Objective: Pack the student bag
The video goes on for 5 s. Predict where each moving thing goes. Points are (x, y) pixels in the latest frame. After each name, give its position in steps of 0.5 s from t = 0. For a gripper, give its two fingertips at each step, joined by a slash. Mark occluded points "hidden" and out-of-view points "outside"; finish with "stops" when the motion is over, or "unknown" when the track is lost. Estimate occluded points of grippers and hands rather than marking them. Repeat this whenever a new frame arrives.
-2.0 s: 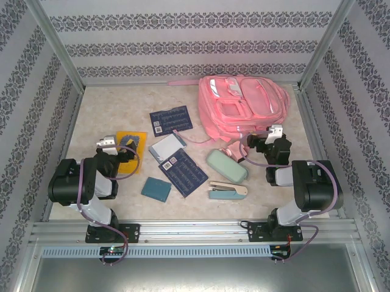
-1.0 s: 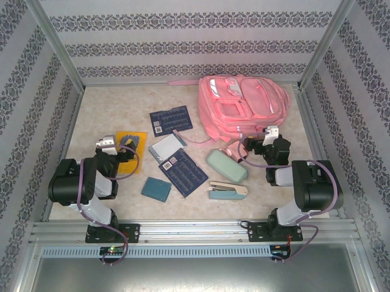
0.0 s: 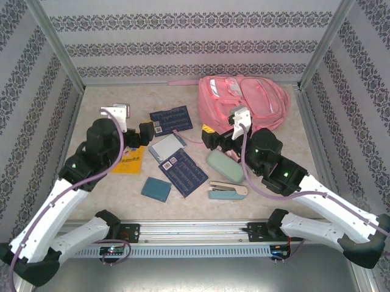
pink backpack: (243, 107) (243, 107) (243, 107) (243, 107) (243, 107) (225, 109) (208, 111) (195, 112) (196, 112) stops
robot's left gripper: (124, 120)/(150, 122) (131, 137)/(155, 136) (142, 141)/(161, 134) (155, 143)/(172, 135) (157, 140)/(173, 132) (156, 138)/(172, 130) (150, 135)/(166, 126) (152, 124)/(170, 118) (208, 107)/(220, 108) (215, 118)/(222, 118) (219, 112)/(219, 112)
robot's right gripper: (206, 125)/(229, 113) (216, 128)/(237, 127) (209, 136)/(229, 136) (252, 113)/(265, 125) (258, 116)/(261, 127) (250, 115)/(250, 116) (223, 102)/(224, 103) (210, 99)/(223, 108) (258, 110)/(266, 117) (257, 115)/(262, 120) (257, 115)/(262, 120)

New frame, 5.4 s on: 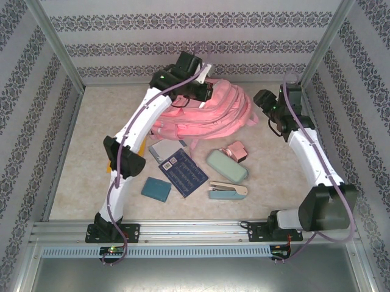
pink backpack: (200, 110) (194, 139) (191, 142) (191, 142) (183, 139) (176, 136) (168, 136) (164, 139) stops
robot's left gripper: (210, 94)/(210, 94) (195, 134)/(195, 134) (170, 144)/(175, 145) (150, 157)/(160, 151) (160, 153)/(162, 152) (156, 130)/(156, 130) (129, 112)/(135, 107) (133, 147)/(141, 139) (145, 156)/(154, 147) (149, 164)/(154, 159) (149, 148)/(149, 148)
robot's right gripper: (259, 97)/(269, 106) (250, 115)/(260, 127) (233, 133)/(244, 140) (229, 139)/(241, 146) (226, 145)/(235, 150) (225, 143)/(225, 143) (185, 149)/(190, 151) (186, 144)/(196, 147) (201, 143)/(211, 144) (212, 142)/(222, 145) (204, 144)/(212, 143)

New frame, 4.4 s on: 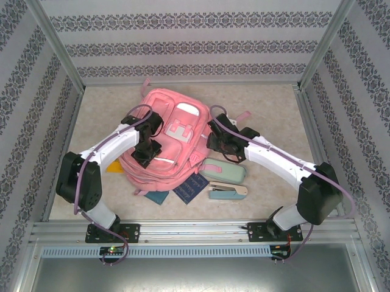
pink backpack: (165, 139) (165, 137) (164, 134) (164, 133) (164, 133) (164, 133) (164, 133) (165, 132) stops
robot's left gripper: (148, 165)/(155, 158) (151, 151)/(151, 151) (150, 140)/(150, 140) (149, 135)/(149, 135) (149, 135)/(149, 135) (149, 135)/(149, 135) (149, 134)/(149, 134) (149, 133)/(149, 133) (150, 129)/(150, 129) stops
robot's right gripper: (212, 142)/(222, 145) (206, 143)/(214, 143) (195, 155)/(200, 152) (191, 160)/(196, 157) (195, 164)/(198, 162) (189, 166)/(194, 163) (190, 164)/(191, 163) (191, 167)/(197, 161) (191, 163)/(197, 158) (192, 159)/(194, 158) (194, 164)/(195, 163)

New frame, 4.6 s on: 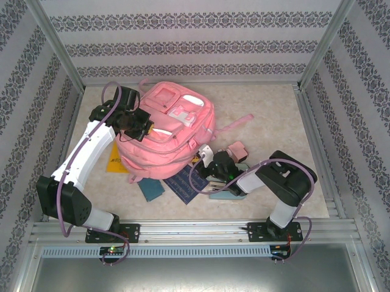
pink backpack: (166, 130) (168, 131) (169, 131) (171, 131) (175, 132) (178, 133) (179, 133) (179, 132) (181, 128) (182, 126) (182, 125)
robot's left gripper: (152, 127)/(152, 127) (152, 129)/(152, 129) (153, 130)/(153, 130) (153, 133)/(153, 133) (158, 136)/(158, 136) (158, 139)/(158, 139) (158, 139)/(158, 139) (159, 139)/(159, 139) (149, 137)/(155, 134) (152, 167)/(159, 167) (154, 162)/(161, 163)
robot's right gripper: (193, 160)/(194, 158) (193, 165)/(193, 165) (180, 171)/(181, 170) (167, 177)/(167, 176) (157, 182)/(160, 176) (168, 159)/(169, 157) (171, 147)/(176, 144) (162, 149)/(164, 148) (167, 135)/(167, 135) (166, 121)/(166, 121) (165, 119)/(165, 119)

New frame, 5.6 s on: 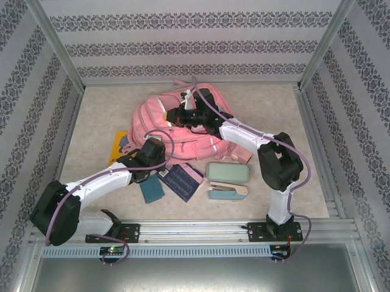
pink backpack: (182, 123) (182, 124) (184, 126) (188, 126) (196, 123) (200, 124) (202, 125) (206, 124) (198, 125) (187, 126) (182, 126)
robot's left gripper: (158, 158)/(160, 158) (155, 159)/(155, 159) (148, 159)/(148, 159) (153, 161)/(153, 161) (168, 152)/(168, 152) (184, 159)/(184, 159) (186, 161)/(186, 161) (181, 159)/(181, 159) (168, 158)/(168, 158) (165, 161)/(166, 161) (184, 162)/(184, 162)
robot's right gripper: (164, 118)/(164, 118) (165, 119)/(165, 119) (170, 126)/(170, 126) (175, 123)/(184, 123) (201, 131)/(210, 136) (199, 151)/(206, 160) (202, 148)/(204, 150) (209, 144)/(209, 144) (216, 139)/(217, 140) (205, 127)/(210, 129) (218, 127)/(226, 132)

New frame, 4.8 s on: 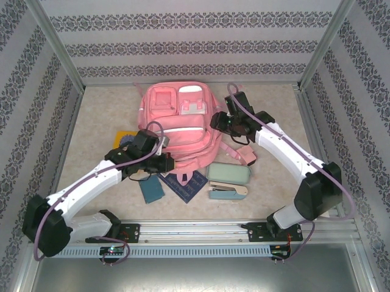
pink backpack: (180, 127) (185, 125) (188, 124) (187, 124) (188, 124) (191, 122) (193, 120) (196, 118) (196, 117) stops
robot's left gripper: (174, 165)/(174, 165) (195, 160)/(195, 160) (196, 161)/(196, 161) (195, 161)/(195, 161) (195, 162)/(195, 162) (188, 158)/(188, 158) (175, 151)/(175, 151) (166, 140)/(166, 140) (159, 126)/(161, 125) (146, 130)/(151, 128) (150, 153)/(157, 151)
robot's right gripper: (214, 123)/(224, 127) (208, 141)/(216, 147) (202, 147)/(207, 154) (202, 148)/(207, 156) (200, 149)/(201, 150) (212, 141)/(212, 141) (221, 135)/(221, 135) (223, 130)/(223, 130) (219, 126)/(219, 126) (218, 119)/(219, 119) (221, 126)/(233, 125)

